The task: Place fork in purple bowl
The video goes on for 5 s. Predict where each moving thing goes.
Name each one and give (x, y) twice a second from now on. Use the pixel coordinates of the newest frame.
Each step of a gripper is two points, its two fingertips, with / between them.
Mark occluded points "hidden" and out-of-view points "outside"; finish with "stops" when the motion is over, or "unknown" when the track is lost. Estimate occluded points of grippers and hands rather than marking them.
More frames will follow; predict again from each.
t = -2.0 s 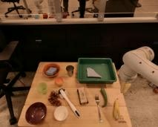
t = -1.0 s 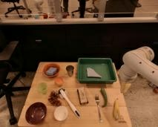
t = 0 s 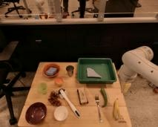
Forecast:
robot's right gripper: (122, 92)/(117, 74) (122, 92)/(116, 74) (121, 94)/(109, 79) (122, 95)/(104, 87) (121, 95)/(103, 91) (115, 95)/(97, 91) (112, 96)/(95, 91) (110, 98)/(93, 93) (108, 98)/(91, 93) (106, 99)/(90, 94) (104, 99)/(88, 94)

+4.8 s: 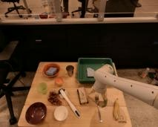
metal fork: (99, 108) (99, 108) (99, 108) (99, 108) (99, 108) (99, 108) (99, 108) (99, 108) (98, 108) (94, 107) (94, 107)
green chili pepper: (104, 97) (106, 98) (98, 95) stops
robot's right gripper: (105, 99)/(88, 94) (104, 100)/(88, 95) (103, 101)/(88, 95) (103, 101)/(88, 95) (105, 102)/(90, 95) (105, 107)/(89, 101) (102, 108)/(85, 103) (101, 109)/(87, 104) (97, 107)/(92, 105) (95, 106)/(94, 105) (95, 106)/(94, 105)

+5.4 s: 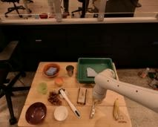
metal fork: (94, 106) (90, 106) (84, 105) (80, 104) (79, 103) (77, 103) (71, 101) (64, 99) (62, 97) (61, 95) (57, 97)
robot's right gripper: (94, 103)/(93, 103) (92, 102)/(90, 102) (84, 100)/(82, 100) (81, 101)/(80, 101) (81, 101)/(80, 101) (76, 99)/(75, 99) (70, 98)/(69, 98) (65, 96)/(64, 96) (61, 95)/(60, 95) (60, 91)/(59, 91) (56, 92)/(55, 93)

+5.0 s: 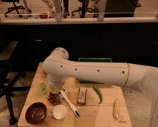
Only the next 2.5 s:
metal fork: (57, 97) (50, 103) (45, 109) (42, 112) (39, 114) (36, 116)
robot's right gripper: (56, 92)/(55, 93) (47, 100)/(46, 100) (43, 106)/(42, 107) (43, 110)/(42, 111) (40, 113)/(39, 113) (34, 114)/(33, 115)

